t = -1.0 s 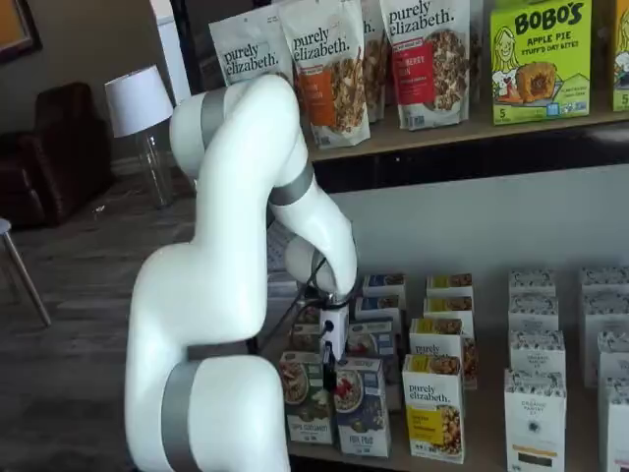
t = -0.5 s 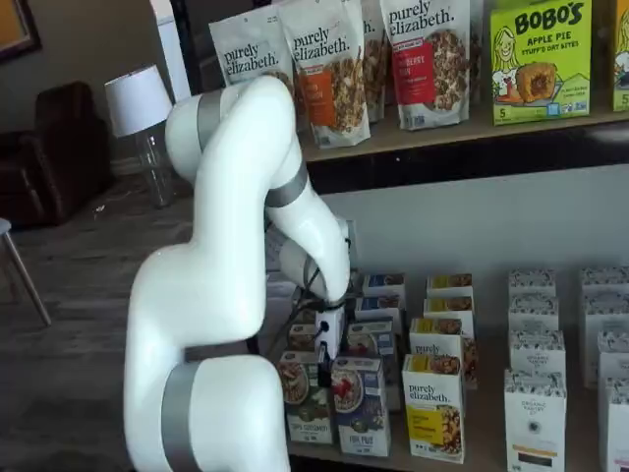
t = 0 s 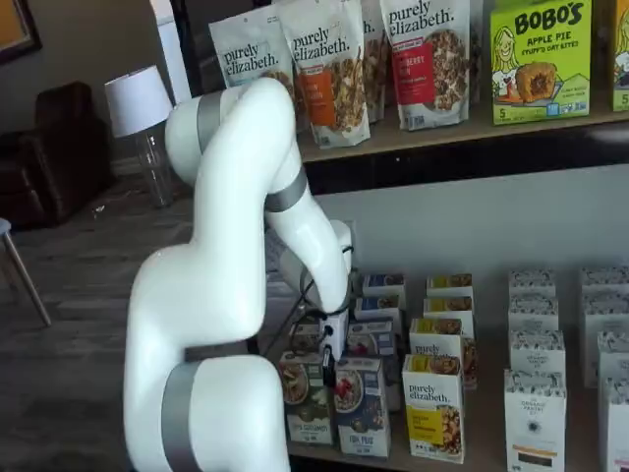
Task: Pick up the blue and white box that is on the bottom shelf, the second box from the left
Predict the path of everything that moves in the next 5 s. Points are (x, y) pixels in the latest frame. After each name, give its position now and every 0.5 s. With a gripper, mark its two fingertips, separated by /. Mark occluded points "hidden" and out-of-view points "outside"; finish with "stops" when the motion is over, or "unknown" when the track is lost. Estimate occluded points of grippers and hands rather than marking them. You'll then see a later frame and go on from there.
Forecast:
gripper: (330, 382)/(338, 349) (338, 380)/(346, 347) (343, 379)/(350, 345) (347, 379)/(353, 346) (352, 381)/(358, 349) (354, 387)/(360, 356) (352, 391)/(359, 360) (352, 390)/(357, 364) stops

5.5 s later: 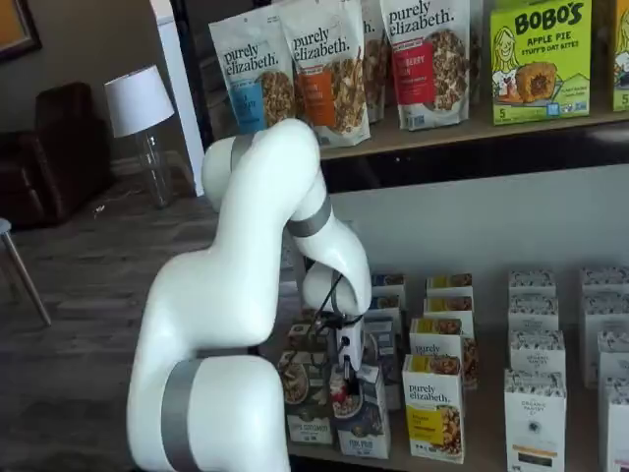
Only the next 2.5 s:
blue and white cereal box: (361, 411) (355, 411) (342, 411) (329, 409) (314, 406) (307, 405)
gripper: (354, 387)/(357, 371) (348, 386)/(352, 370) (336, 386)/(340, 369) (322, 382)/(326, 365) (307, 378)/(312, 361) (293, 369)/(299, 352)

